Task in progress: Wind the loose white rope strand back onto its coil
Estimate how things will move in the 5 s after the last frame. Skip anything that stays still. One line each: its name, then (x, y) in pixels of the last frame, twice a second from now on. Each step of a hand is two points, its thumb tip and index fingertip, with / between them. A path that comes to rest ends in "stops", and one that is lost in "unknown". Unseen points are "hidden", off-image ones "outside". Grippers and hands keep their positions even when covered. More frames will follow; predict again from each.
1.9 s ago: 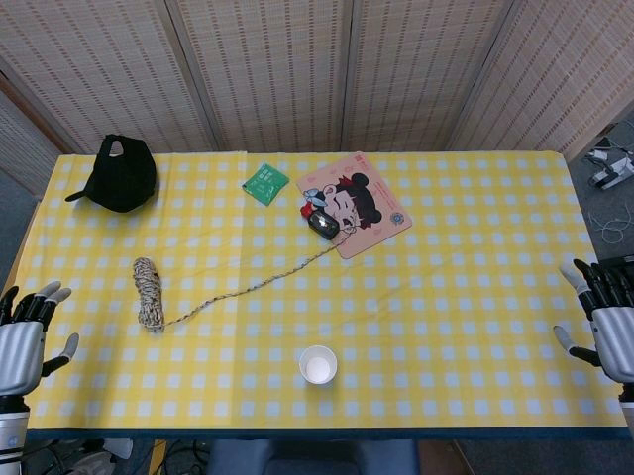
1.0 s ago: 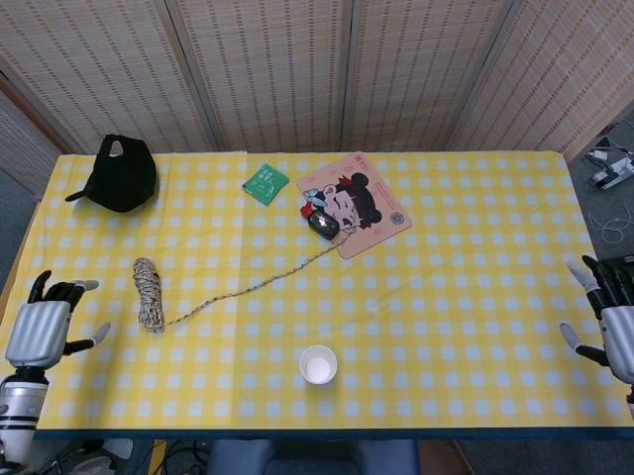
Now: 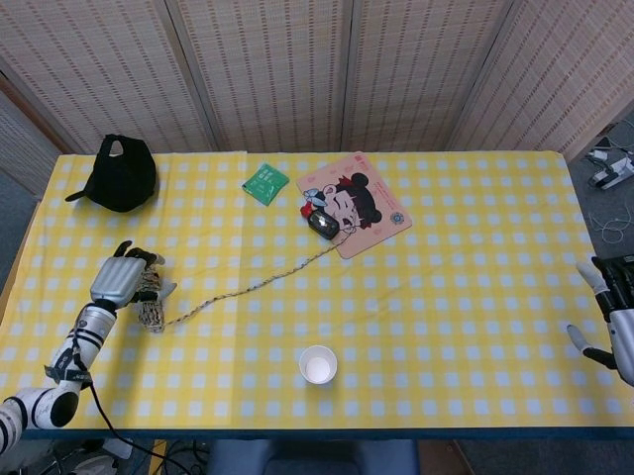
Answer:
speckled white rope coil: (150, 296) (154, 293) (157, 291) (157, 290) (157, 290) (158, 291) (164, 289) (168, 286) (172, 279) (183, 269) (194, 265)
left robot hand: (174, 285)/(162, 261) (158, 285)/(144, 267) (140, 292)/(131, 270) (135, 301)/(136, 267) (142, 299)/(147, 273) (147, 298)/(149, 278) (153, 296)/(151, 278) (156, 294)/(154, 277) (160, 288)/(157, 270) (170, 278)/(168, 259) (188, 278)/(181, 258)
right robot hand: (570, 327)/(578, 264) (568, 327)/(576, 264) (568, 327)/(576, 264) (570, 328)/(578, 265) (573, 329)/(583, 265) (575, 329)/(586, 265) (576, 330)/(587, 266) (577, 330)/(589, 266) (578, 328)/(588, 264) (546, 319)/(541, 265) (464, 300)/(447, 262)

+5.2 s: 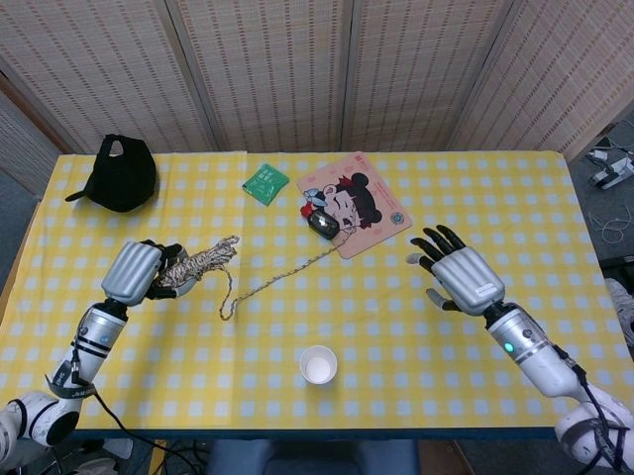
speckled white rope coil: (198, 264) (196, 267) (200, 274) (202, 276) (201, 277) (199, 278) (198, 281) (201, 283) (200, 283) (195, 284) (193, 284)
left robot hand: (195, 279)/(186, 258) (195, 281)/(185, 260) (199, 287)/(189, 265) (202, 289)/(192, 269) (202, 290)/(191, 270) (199, 291)/(188, 271) (198, 293)/(187, 273) (201, 295)/(190, 275) (200, 296)/(189, 276) (193, 298)/(184, 277) (192, 298)/(182, 277)
right robot hand: (429, 291)/(408, 259) (365, 273)/(350, 248) (343, 269)/(327, 244) (332, 266)/(317, 243) (322, 264)/(307, 243) (316, 266)/(301, 247) (322, 269)/(310, 253) (330, 271)/(321, 257) (332, 271)/(324, 257) (326, 272)/(318, 257) (325, 272)/(318, 260)

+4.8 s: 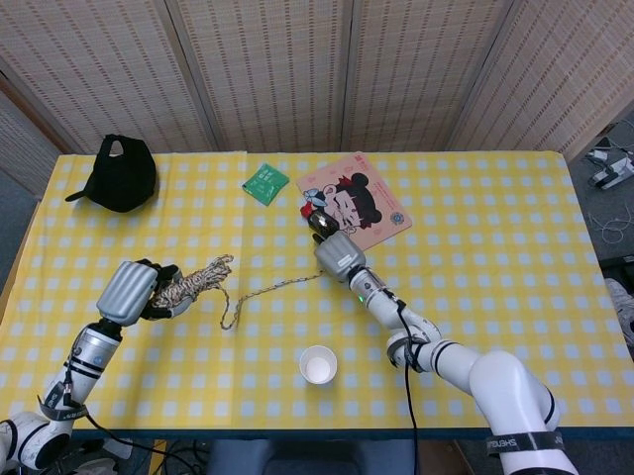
speckled white rope coil: (193, 284) (192, 284) (192, 284) (181, 266) (183, 248) (218, 247) (255, 263) (273, 266) (268, 258) (246, 232) (220, 208)
left robot hand: (192, 298)/(182, 277) (191, 298)/(181, 277) (191, 298)/(181, 277) (181, 281)/(170, 260) (184, 263)/(171, 243) (222, 261)/(208, 240) (259, 276)/(249, 253) (274, 282)/(263, 257) (267, 277)/(257, 249) (246, 251)/(233, 224) (223, 226)/(207, 203)
right robot hand: (325, 272)/(318, 259) (325, 272)/(319, 262) (326, 271)/(321, 264) (326, 268)/(321, 262) (319, 263)/(313, 256) (288, 256)/(281, 246) (270, 234)/(263, 222) (284, 218)/(278, 204) (304, 219)/(299, 206) (314, 246)/(309, 235) (312, 273)/(304, 262)

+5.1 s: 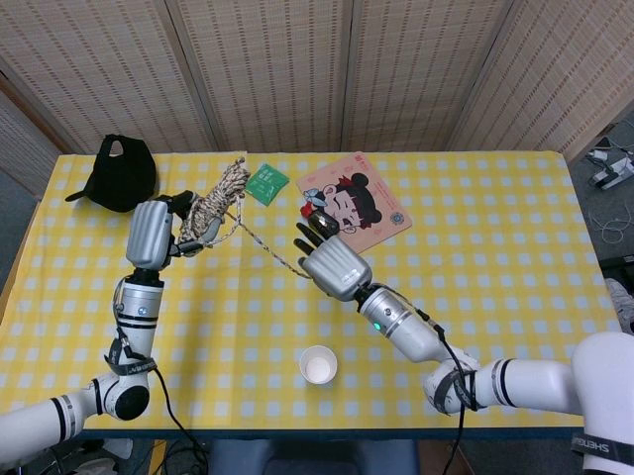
speckled white rope coil: (215, 204) (215, 217) (241, 252) (266, 283) (273, 283) (263, 269) (255, 252) (248, 240) (242, 231) (234, 222) (226, 217)
left robot hand: (218, 221)/(202, 200) (217, 232)/(202, 213) (243, 266)/(231, 245) (267, 297)/(257, 270) (271, 299)/(262, 270) (262, 288)/(250, 258) (253, 273)/(241, 242) (247, 261)/(233, 232) (242, 250)/(227, 224) (235, 242)/(219, 215) (228, 237)/(211, 211)
right robot hand: (311, 278)/(302, 267) (287, 278)/(277, 267) (269, 257)/(260, 247) (266, 247)/(257, 237) (277, 237)/(271, 220) (290, 237)/(284, 222) (285, 256)/(277, 230) (283, 269)/(278, 254) (285, 278)/(281, 267) (288, 285)/(283, 277) (298, 285)/(283, 258)

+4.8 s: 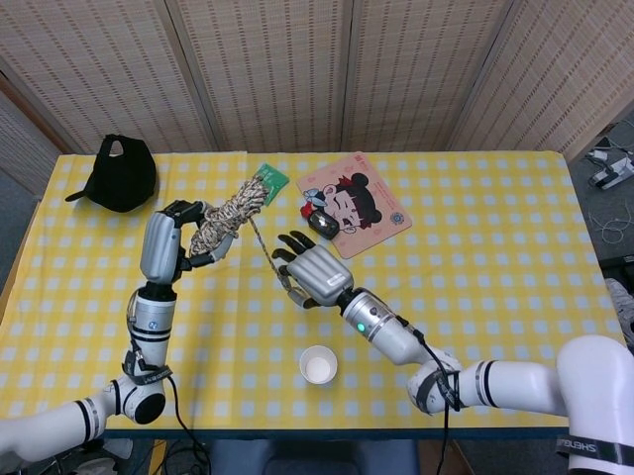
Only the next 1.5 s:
speckled white rope coil: (228, 217) (223, 219) (214, 226) (210, 229)
left robot hand: (230, 237)/(213, 210) (225, 238)/(208, 212) (216, 243)/(200, 218) (211, 247)/(196, 222)
right robot hand: (289, 290)/(284, 282) (311, 278)/(280, 222) (399, 266)/(382, 211) (494, 296)/(488, 243)

